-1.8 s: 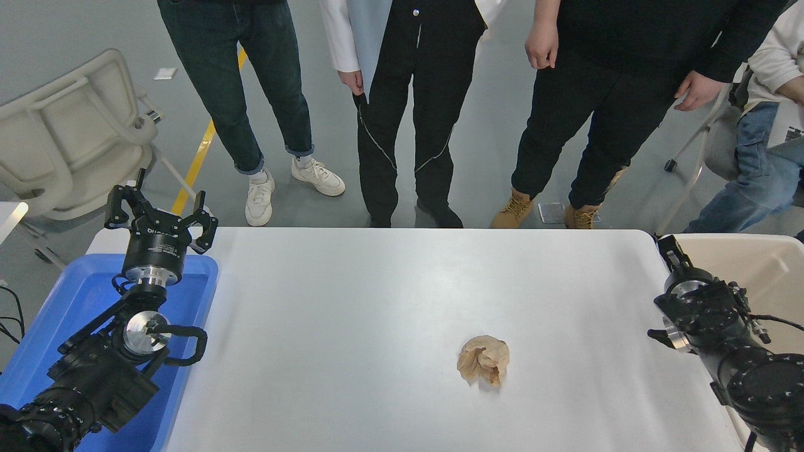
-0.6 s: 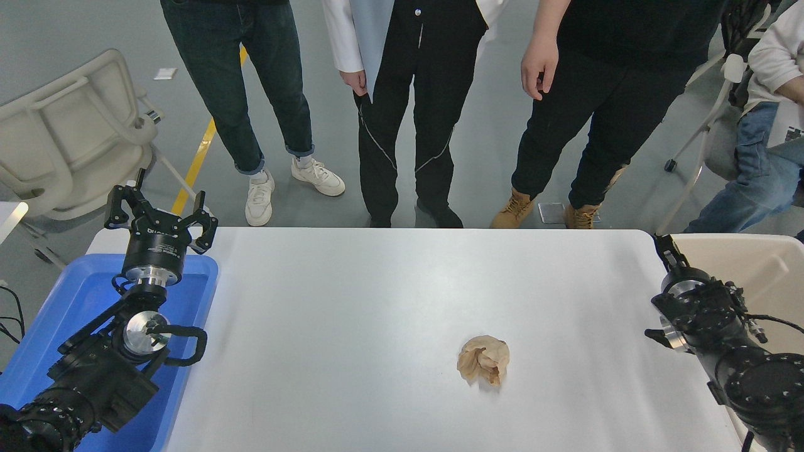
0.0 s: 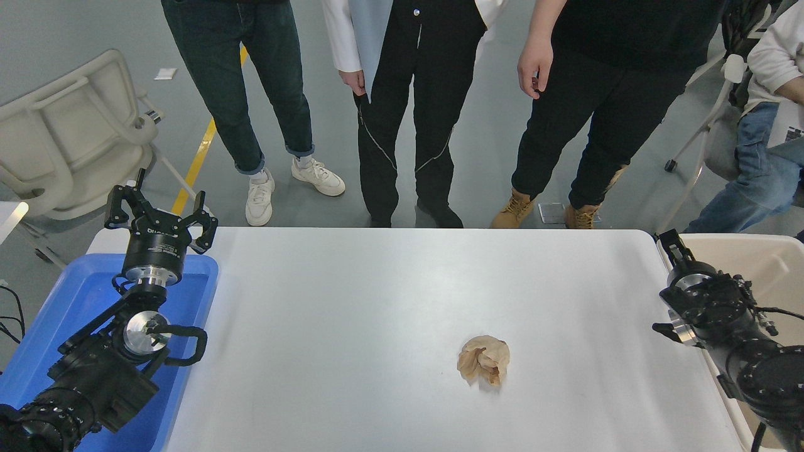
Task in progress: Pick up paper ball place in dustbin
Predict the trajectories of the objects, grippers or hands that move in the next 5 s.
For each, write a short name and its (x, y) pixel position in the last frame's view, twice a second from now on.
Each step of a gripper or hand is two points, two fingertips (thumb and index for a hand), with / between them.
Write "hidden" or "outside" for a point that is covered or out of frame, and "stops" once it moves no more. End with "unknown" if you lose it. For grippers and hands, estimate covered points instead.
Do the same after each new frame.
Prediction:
left hand of person in black sweater: (541, 90)/(536, 98) (633, 4)/(648, 16) outside (572, 79)/(579, 92) outside outside outside outside outside outside outside
right hand of person in black sweater: outside outside outside outside outside outside outside (697, 90)/(705, 97) (675, 86)/(676, 96) (682, 86)/(684, 94) (688, 89)/(689, 97)
left hand of person in white jacket: (364, 88)/(361, 95) (361, 88)/(358, 95) (361, 88)/(358, 95) (359, 88)/(357, 95) (360, 88)/(358, 95) (361, 88)/(358, 95) (359, 89)/(357, 97) (335, 75)/(336, 84) (327, 62)/(329, 71) (369, 89)/(369, 99) (454, 65)/(448, 75)
right hand of person in white jacket: outside outside outside outside outside outside outside outside (482, 56)/(495, 69) (479, 21)/(489, 31) (503, 10)/(509, 23)
robot's right gripper: (678, 241)/(701, 282) (736, 202)/(760, 246) (724, 148)/(762, 189) (645, 160)/(700, 193) (567, 185)/(631, 210) (533, 186)/(602, 205) (517, 233)/(582, 246) (488, 295)/(544, 300) (485, 328)/(535, 337) (477, 340)/(523, 355) (497, 355)/(497, 355)

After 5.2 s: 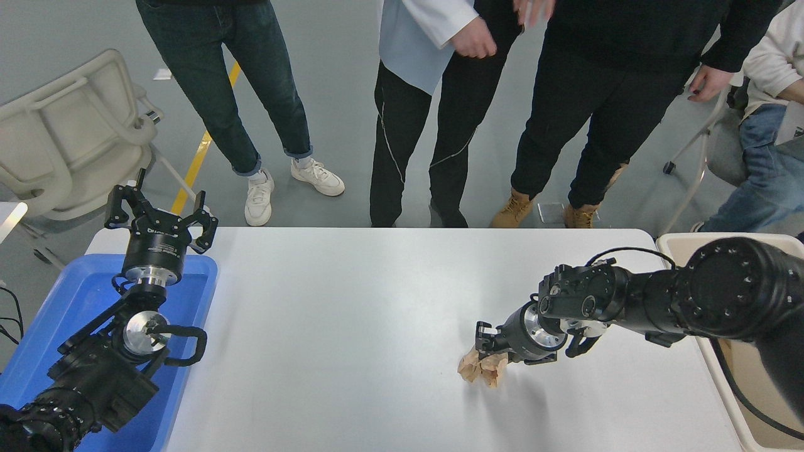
crumpled brown paper ball: (485, 363) (517, 270) (559, 185) (579, 160) (637, 147) (732, 208) (773, 286) (784, 330) (787, 345) (785, 349) hidden
left hand of person in black sweater: outside outside outside (578, 68)/(583, 79) (567, 76)/(561, 85) (573, 73)/(565, 84) (565, 72)/(556, 82) (557, 71)/(548, 81) (555, 70)/(547, 80) (564, 60)/(552, 76) (578, 43)/(559, 65)
hand of person in green jeans: outside outside outside outside outside outside outside outside outside (172, 23)/(174, 38) (175, 45)/(177, 64)
robot's right gripper: (496, 357)/(496, 357) (524, 278)/(524, 278) (575, 175)/(575, 175) (594, 147)/(594, 147) (643, 137)/(643, 137) (760, 194)/(760, 194) outside outside outside (799, 336)/outside outside

